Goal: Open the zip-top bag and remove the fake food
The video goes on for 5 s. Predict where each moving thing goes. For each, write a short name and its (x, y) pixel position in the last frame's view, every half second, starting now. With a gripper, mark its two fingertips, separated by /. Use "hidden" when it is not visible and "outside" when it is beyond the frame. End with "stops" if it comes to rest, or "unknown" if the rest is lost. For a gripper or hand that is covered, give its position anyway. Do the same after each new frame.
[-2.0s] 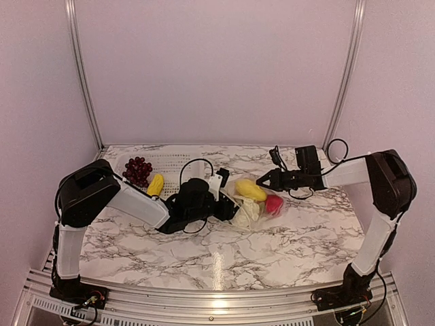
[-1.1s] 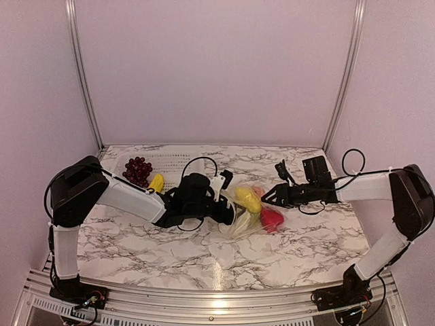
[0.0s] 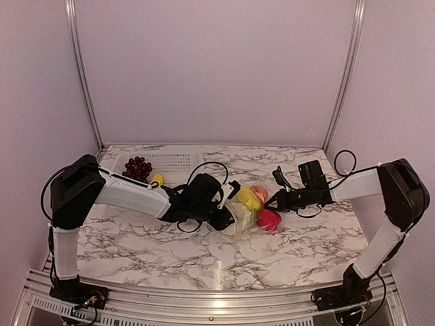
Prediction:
clear zip-top bag: (246, 214) (250, 211) (250, 211) (251, 211) (250, 212) (251, 213) (251, 214) (252, 216) (254, 218) (253, 221) (250, 221)
white fake cauliflower: (239, 215) (229, 206) (195, 189) (179, 175) (180, 183) (179, 186) (176, 188) stops
yellow fake corn: (247, 198) (252, 199) (254, 200) (253, 201) (251, 206) (249, 214) (250, 215) (249, 217) (248, 218) (245, 221) (243, 221)
red fake bell pepper: (268, 219) (272, 219) (275, 218) (276, 218) (275, 219) (275, 221) (275, 222) (273, 225) (270, 229) (266, 233) (265, 233)
orange fake pumpkin: (258, 195) (262, 196) (264, 195) (264, 195) (264, 197) (264, 198) (264, 200) (265, 203) (265, 205) (264, 207) (263, 208)
robot's left gripper: (228, 214)/(236, 220) (221, 206)/(229, 212) (183, 182)/(190, 185) (168, 172)/(176, 173) (166, 176)/(184, 179) (163, 179)/(185, 181) (180, 183)/(195, 185) (210, 215)/(220, 217) (229, 213)/(239, 213) (235, 218)/(246, 219) (208, 212)/(222, 213)
robot's right gripper: (265, 207)/(265, 207) (272, 206)/(272, 206) (275, 204)/(275, 204) (275, 204)/(275, 204) (275, 204)/(275, 204) (276, 207)/(276, 207) (276, 206)/(276, 206) (277, 212)/(277, 212) (275, 215)/(275, 215) (265, 221)/(265, 221) (266, 220)/(266, 220)

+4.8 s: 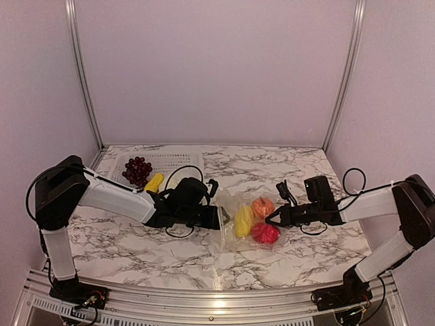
yellow fake corn: (243, 221) (243, 221) (244, 221) (246, 220) (244, 219) (224, 212) (188, 187) (155, 170) (137, 184) (134, 190) (135, 191)
robot's left gripper: (215, 218)/(229, 220) (215, 213)/(223, 214) (229, 222)/(239, 223) (237, 221)/(250, 221) (234, 220)/(244, 221) (219, 218)/(229, 220) (176, 184)/(187, 183) (149, 171)/(160, 170) (130, 181)/(146, 182) (128, 174)/(148, 174) (190, 207)/(202, 210)
robot's right gripper: (266, 220)/(266, 220) (266, 220)/(266, 220) (266, 220)/(266, 220) (265, 220)/(265, 220) (268, 219)/(268, 219) (275, 215)/(275, 215) (276, 215)/(276, 215) (276, 214)/(276, 214) (276, 215)/(276, 215) (273, 210)/(280, 213) (280, 215)/(288, 217)

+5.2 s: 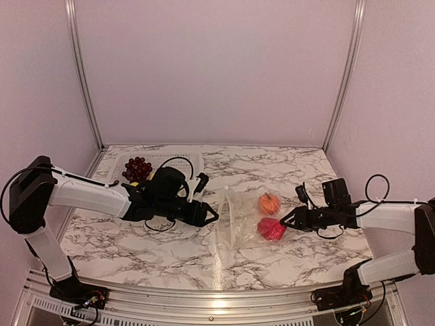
clear zip-top bag: (252, 219) (260, 222) (260, 222) (257, 223) (255, 223) (253, 219) (256, 221) (258, 221) (259, 223) (255, 220) (251, 218)
red fake bell pepper: (271, 229) (254, 226) (254, 225) (252, 222) (253, 217) (252, 218) (252, 219) (247, 217) (242, 213) (227, 207) (192, 188)
robot's left gripper: (206, 214)/(217, 217) (235, 218)/(245, 221) (237, 217)/(255, 224) (242, 219)/(261, 228) (241, 223)/(254, 230) (223, 210)/(237, 219) (229, 222)/(243, 228) (241, 214)/(262, 217) (238, 220)/(257, 224) (226, 207)/(243, 211) (184, 197)/(201, 200)
robot's right gripper: (281, 222)/(287, 223) (282, 230)/(282, 230) (279, 231)/(279, 231) (273, 233)/(273, 233) (272, 230)/(272, 230) (279, 224)/(279, 224) (278, 227)/(278, 227) (271, 232)/(271, 232) (271, 232)/(271, 232) (276, 225)/(276, 225) (277, 225)/(277, 225)

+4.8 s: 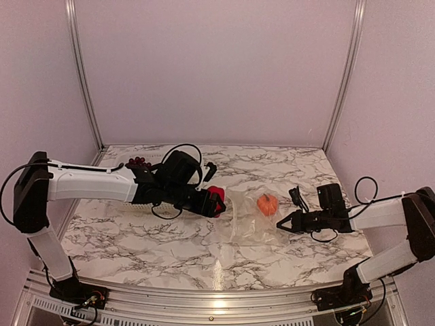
clear zip-top bag: (254, 218) (248, 217) (246, 219) (245, 219) (245, 219) (247, 220) (248, 227) (247, 238) (244, 245) (243, 249) (244, 252)
red fake bell pepper: (215, 201) (157, 168) (165, 167) (169, 167) stops
orange fake pumpkin: (267, 204) (267, 206) (265, 206) (264, 206) (264, 206) (263, 207) (258, 216) (253, 230) (252, 236) (249, 238) (240, 241)
robot's left gripper: (207, 204)/(224, 209) (153, 173)/(170, 172) (158, 169)/(177, 167) (152, 161)/(173, 158) (156, 173)/(174, 171) (194, 197)/(208, 202) (216, 215)/(225, 219) (220, 233)/(228, 236) (222, 238)/(233, 244) (236, 235)/(251, 250) (236, 236)/(249, 252)
robot's right gripper: (278, 225)/(278, 225) (277, 225)/(277, 225) (272, 227)/(273, 227) (277, 214)/(284, 215) (272, 197)/(280, 200) (269, 201)/(273, 203) (268, 206)/(268, 206) (263, 213)/(263, 213) (266, 222)/(266, 222) (259, 231)/(259, 231) (254, 235)/(254, 235)

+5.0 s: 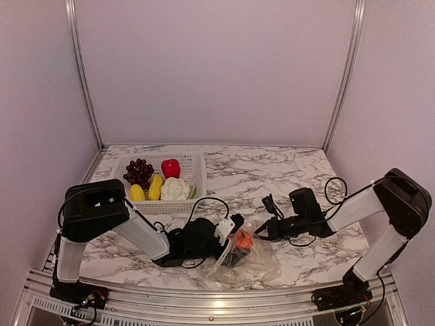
clear zip-top bag: (243, 253) (249, 238) (250, 237) (251, 238) (251, 238) (251, 234) (247, 224) (244, 228) (241, 233) (227, 224) (219, 222)
orange fake pumpkin: (241, 241) (220, 244) (202, 236) (169, 171) (183, 165) (187, 173) (188, 174) hidden hidden hidden hidden
robot's left gripper: (236, 236)/(249, 252) (217, 238)/(229, 254) (200, 230)/(214, 246) (164, 169)/(182, 174) (177, 164)/(194, 167) (177, 164)/(199, 169) (221, 163)/(235, 177) (240, 175)/(249, 184) (248, 181)/(248, 181) (224, 173)/(224, 173) (222, 172)/(222, 172)
robot's right gripper: (254, 235)/(254, 235) (271, 211)/(271, 211) (278, 209)/(278, 209) (278, 210)/(278, 210) (277, 208)/(277, 208) (276, 202)/(276, 202) (272, 187)/(272, 187) (261, 192)/(261, 192) (259, 193)/(259, 192) (273, 188)/(279, 185) (268, 207)/(274, 205)

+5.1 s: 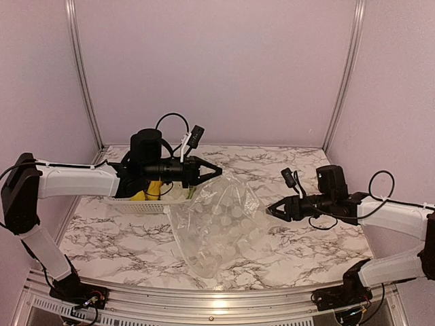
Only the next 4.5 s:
clear zip-top bag: (218, 222) (216, 220) (213, 217) (211, 212) (210, 207) (209, 206) (217, 205) (247, 184) (265, 187) (272, 190)
robot's left gripper: (221, 171)/(221, 171) (218, 169)/(218, 169) (217, 169)/(217, 169) (210, 159)/(210, 159) (210, 158)/(210, 158) (209, 157)/(209, 157) (200, 151)/(204, 151) (173, 138)/(188, 138) (162, 153)/(178, 149) (120, 157)/(136, 146)
robot's right gripper: (267, 211)/(272, 209) (269, 202)/(274, 200) (260, 216)/(265, 213) (256, 223)/(257, 222) (256, 215)/(263, 208) (256, 205)/(256, 205) (265, 208)/(265, 208) (292, 187)/(292, 187) (299, 195)/(306, 201) (299, 158)/(313, 166)

